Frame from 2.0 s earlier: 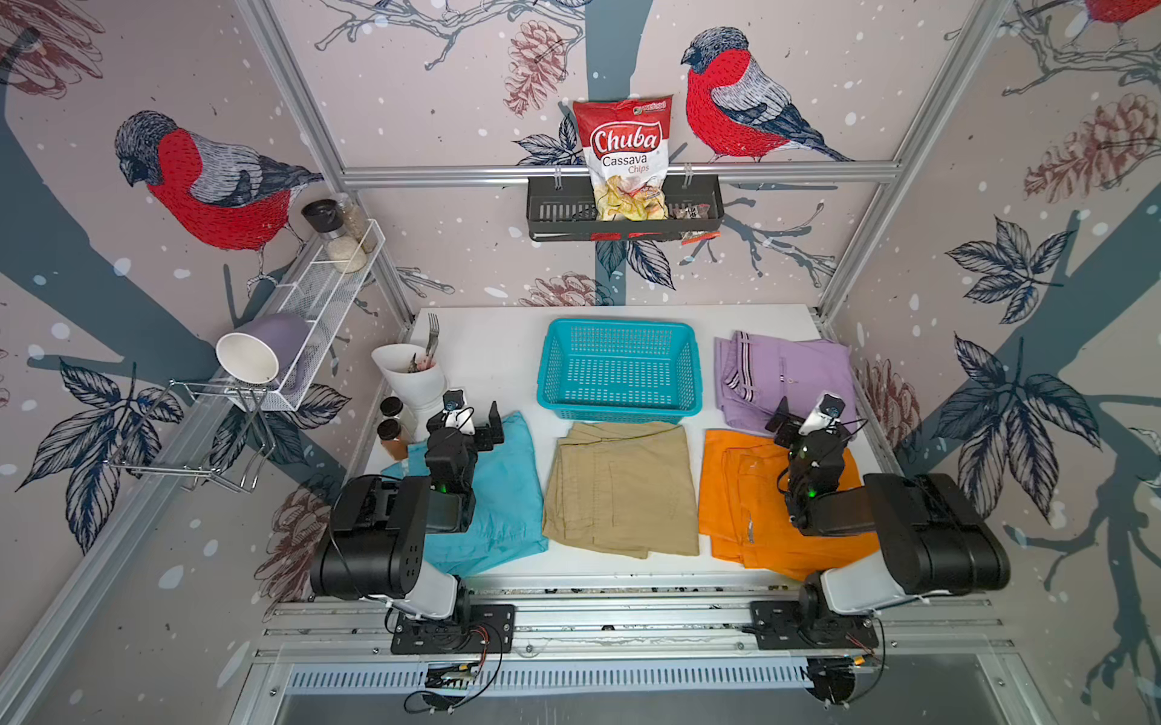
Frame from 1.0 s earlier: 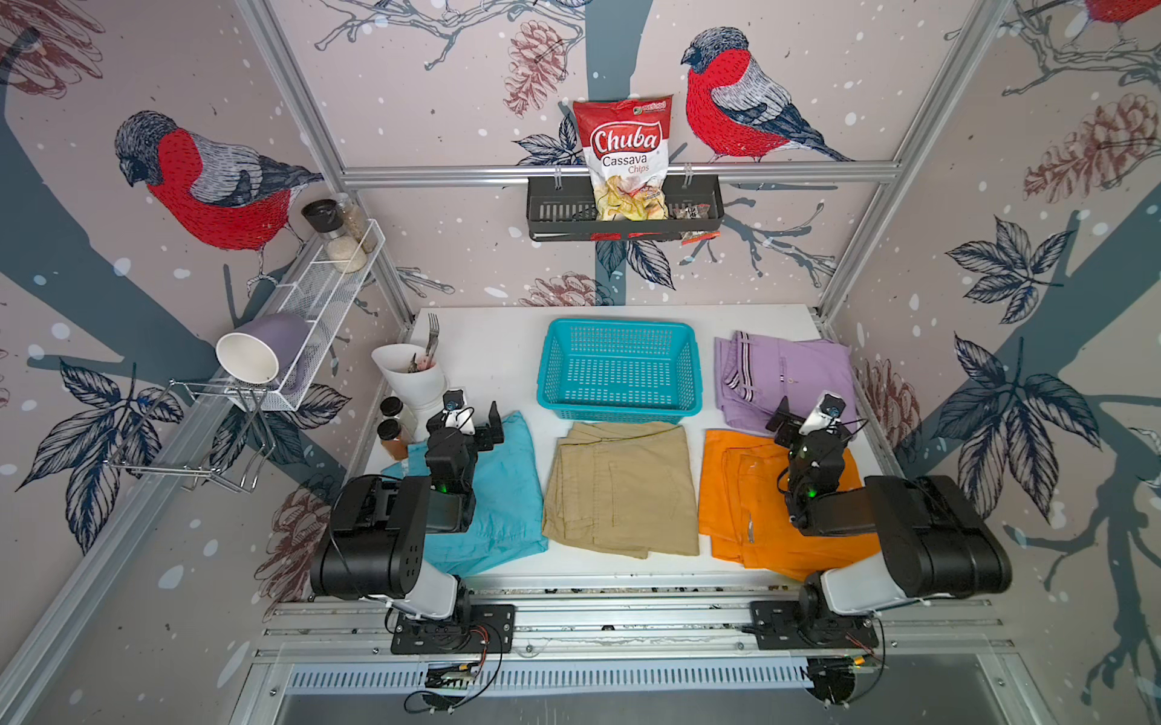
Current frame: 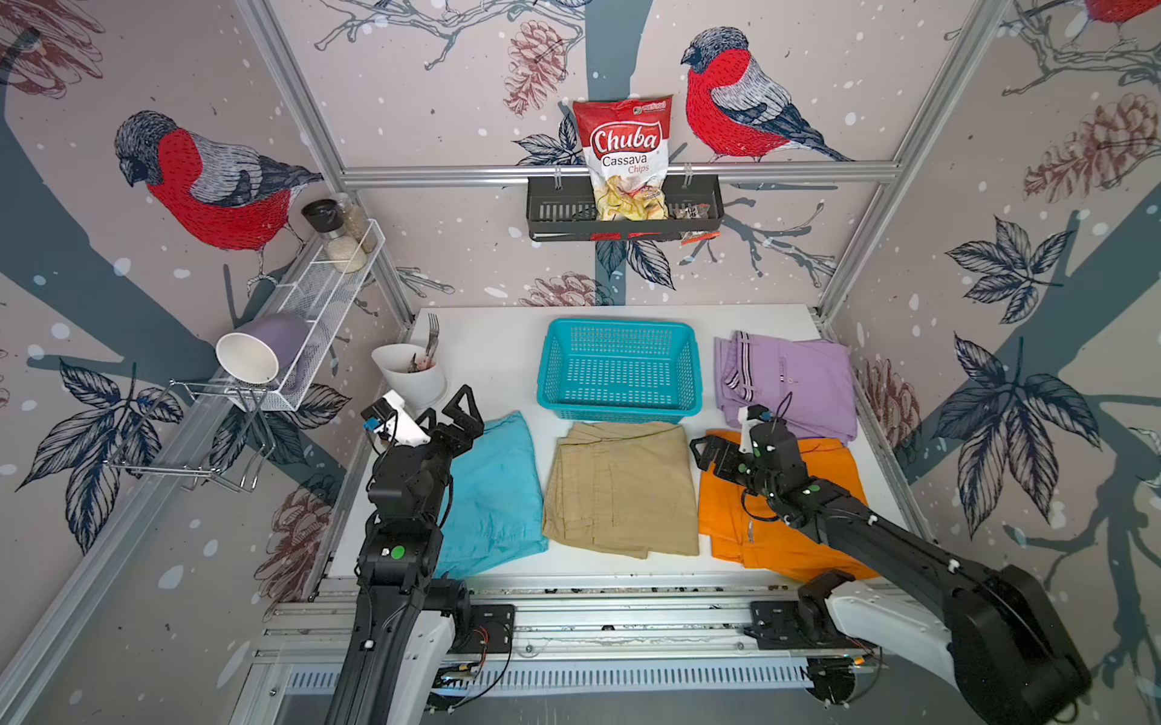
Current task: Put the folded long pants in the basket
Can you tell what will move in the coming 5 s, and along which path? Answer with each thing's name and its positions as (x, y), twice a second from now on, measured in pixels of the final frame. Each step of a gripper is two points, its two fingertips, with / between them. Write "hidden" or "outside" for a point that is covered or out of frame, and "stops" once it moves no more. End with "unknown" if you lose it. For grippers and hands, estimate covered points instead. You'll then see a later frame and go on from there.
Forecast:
folded khaki pants: (622, 488) (622, 488) (623, 487) (631, 484) (631, 484) (631, 485) (633, 474) (639, 404) (633, 357) (627, 363) (623, 363)
robot's left gripper: (435, 408)/(469, 387) (475, 432)/(502, 409) (506, 442)/(534, 422) (541, 476)/(570, 462) (553, 484)/(585, 471) (582, 476)/(590, 473) (583, 482)/(588, 481) (582, 410)/(588, 408) (578, 340)/(583, 337) (574, 358)/(578, 355) (574, 362)/(578, 359)
robot's right gripper: (691, 443)/(725, 456) (666, 454)/(696, 465) (673, 460)/(677, 461) (683, 454)/(686, 455) (681, 453)/(684, 454) (673, 452)/(676, 453) (666, 455)/(670, 456) (682, 377)/(686, 378) (693, 318)/(695, 320) (670, 334)/(672, 335) (666, 347)/(669, 348)

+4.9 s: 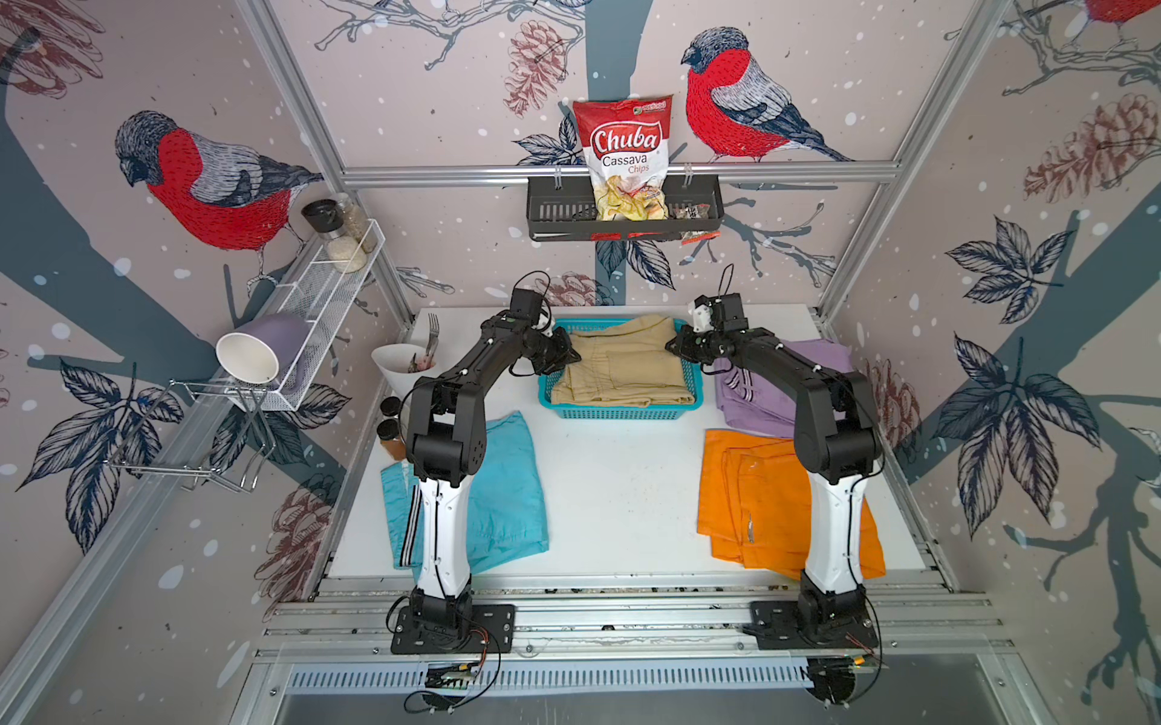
folded khaki pants: (622, 364) (625, 360) (617, 365) (601, 371) stops
folded turquoise pants: (470, 497) (470, 497) (470, 497) (470, 497) (470, 497) (470, 497) (493, 500) (550, 498) (595, 494) stops
teal plastic basket: (620, 366) (627, 365) (615, 367) (598, 369) stops
robot's left gripper: (574, 360)/(578, 357) (577, 358)/(581, 355) (560, 361)/(588, 344) (549, 350)/(582, 331) (473, 417)/(517, 402) (472, 429)/(515, 417) (467, 430)/(511, 417) (503, 449)/(539, 434) (508, 492)/(541, 470) (524, 499)/(554, 480) (540, 492)/(554, 483)
robot's right gripper: (667, 345)/(669, 346) (671, 341)/(673, 342) (668, 334)/(684, 337) (661, 320)/(682, 325) (577, 453)/(603, 448) (525, 498)/(550, 493) (529, 496)/(532, 496) (616, 503)/(619, 503) (651, 495)/(654, 496) stops

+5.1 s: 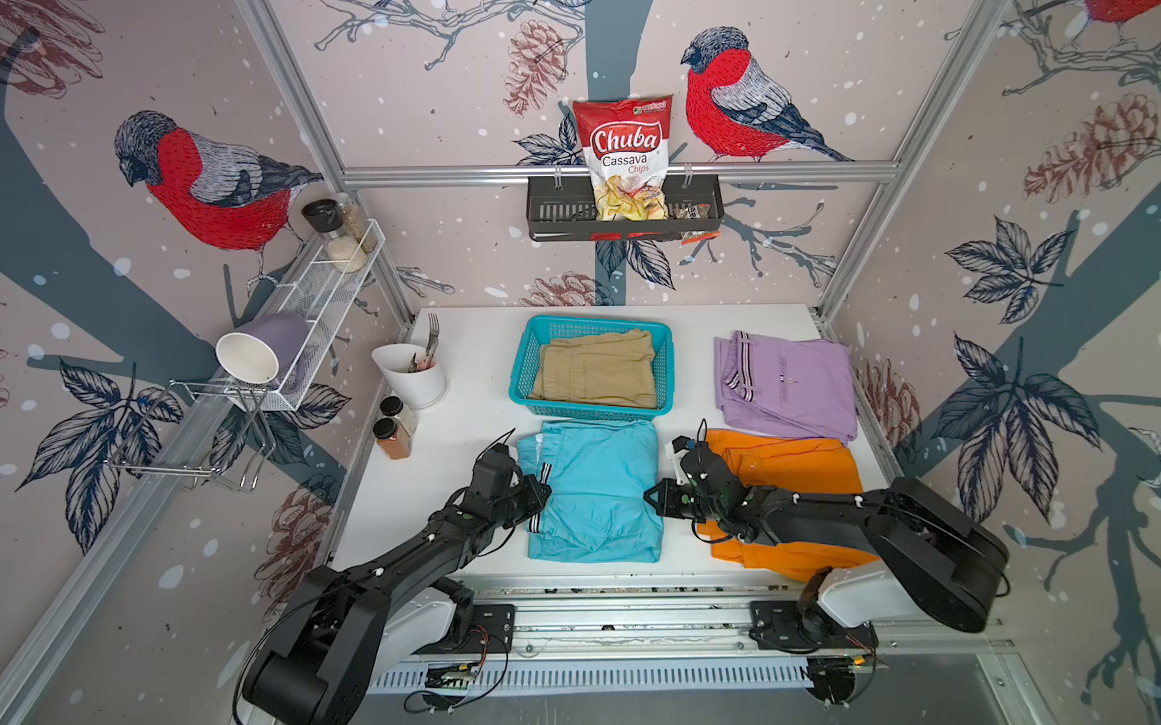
folded turquoise pants: (591, 491) (587, 486) (589, 442) (608, 366) stops
robot's left gripper: (545, 492)/(548, 490) (544, 483)/(548, 481) (539, 432)/(543, 429) (558, 349)/(562, 347) (557, 358)/(561, 355) (549, 332)/(553, 330) (550, 359)/(554, 356) (552, 370)/(556, 368) (555, 372)/(559, 370) (537, 374)/(545, 368) (530, 374)/(556, 359)
robot's right gripper: (645, 496)/(648, 496) (638, 494)/(641, 494) (645, 447)/(648, 447) (671, 366)/(674, 367) (655, 349)/(658, 350) (651, 326)/(655, 327) (642, 358)/(645, 359) (644, 370)/(647, 371) (645, 372)/(648, 373) (642, 367)/(649, 370) (655, 372)/(658, 373)

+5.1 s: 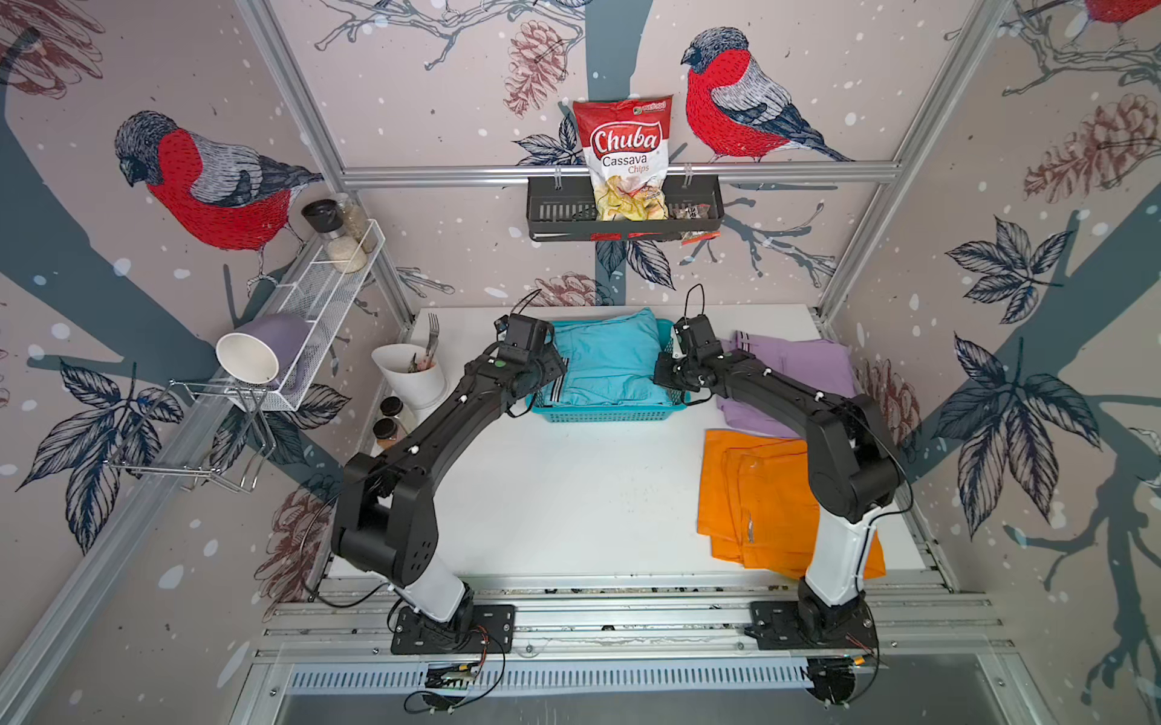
folded orange pants: (786, 504) (786, 504) (786, 504) (786, 504) (786, 504) (786, 504) (775, 509) (723, 505) (668, 490) (658, 488) (657, 486)
robot's left gripper: (530, 376)/(557, 360) (555, 403)/(584, 391) (571, 399)/(601, 389) (600, 409)/(630, 403) (664, 463)/(703, 465) (706, 470)/(743, 474) (729, 481)/(730, 481) (651, 478)/(656, 478) (604, 471)/(609, 471) stops
robot's right gripper: (655, 372)/(659, 373) (656, 386)/(661, 388) (647, 382)/(665, 385) (694, 344)/(731, 354) (767, 359)/(798, 384) (760, 361)/(789, 386) (758, 362)/(787, 386) (760, 378)/(785, 407) (732, 423)/(752, 449) (698, 449)/(714, 466) (699, 455)/(702, 458)

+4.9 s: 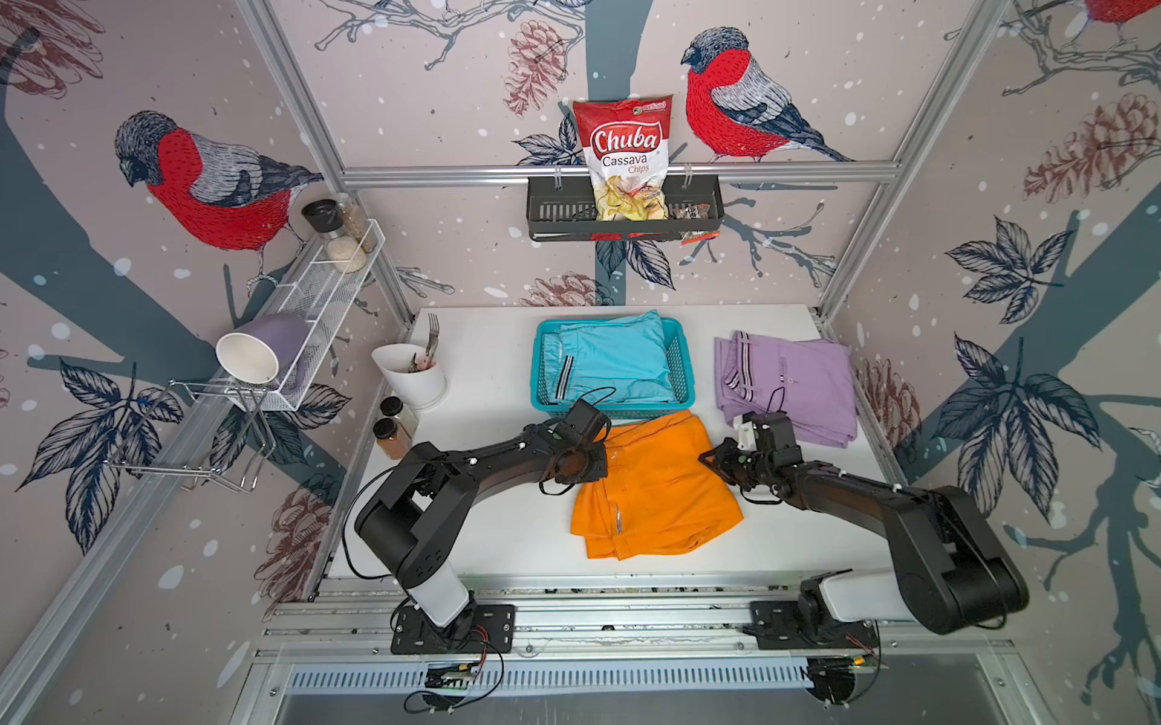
folded orange pants: (657, 488) (659, 482) (664, 437) (645, 354) (619, 355) (611, 356) stops
robot's left gripper: (595, 471)/(599, 470) (599, 459)/(604, 458) (602, 418)/(607, 417) (582, 332)/(587, 330) (559, 330)/(562, 328) (552, 337)/(555, 335) (555, 347)/(558, 344) (558, 355)/(562, 353) (535, 344)/(565, 325) (528, 317)/(569, 311) (552, 326)/(592, 327)
robot's right gripper: (699, 458)/(703, 461) (703, 444)/(707, 446) (718, 406)/(723, 407) (702, 322)/(707, 324) (684, 326)/(688, 328) (665, 325)/(670, 327) (664, 340)/(668, 342) (664, 351)/(669, 353) (720, 343)/(746, 363) (761, 405)/(771, 438) (773, 403)/(780, 426)

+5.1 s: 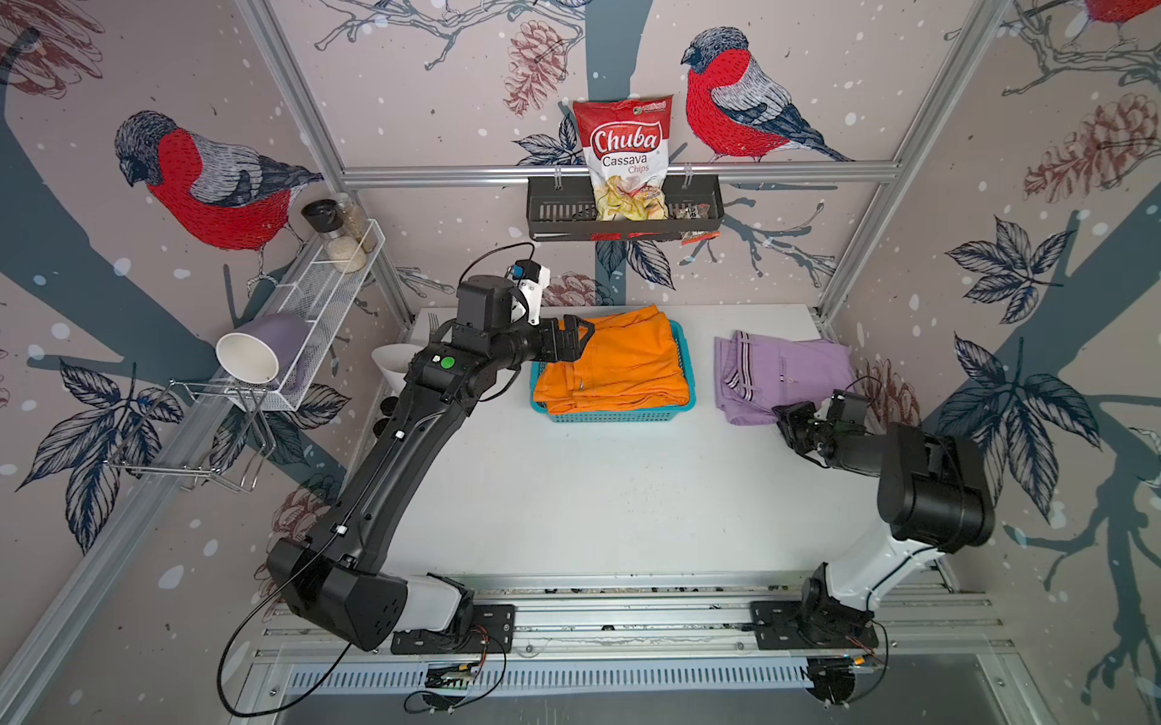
folded purple pants: (786, 381) (786, 391) (781, 418) (770, 435) (767, 449) (767, 453) (768, 454) (763, 461) (729, 471) (698, 468) (697, 468)
robot's left gripper: (552, 326)/(593, 327) (560, 346)/(600, 348) (623, 457)/(659, 458) (669, 471)/(705, 468) (677, 468)/(713, 463) (687, 457)/(723, 451) (696, 451)/(729, 443) (703, 454)/(706, 453) (663, 474)/(666, 473) (631, 470)/(634, 469) (631, 470)/(634, 468)
robot's right gripper: (774, 409)/(778, 424) (773, 430)/(774, 433) (771, 468)/(772, 470) (762, 485)/(763, 487) (760, 487)/(769, 502) (753, 461)/(762, 478) (768, 425)/(776, 445) (840, 413)/(852, 443) (811, 444)/(816, 476) (763, 443)/(780, 471) (751, 446)/(756, 454)

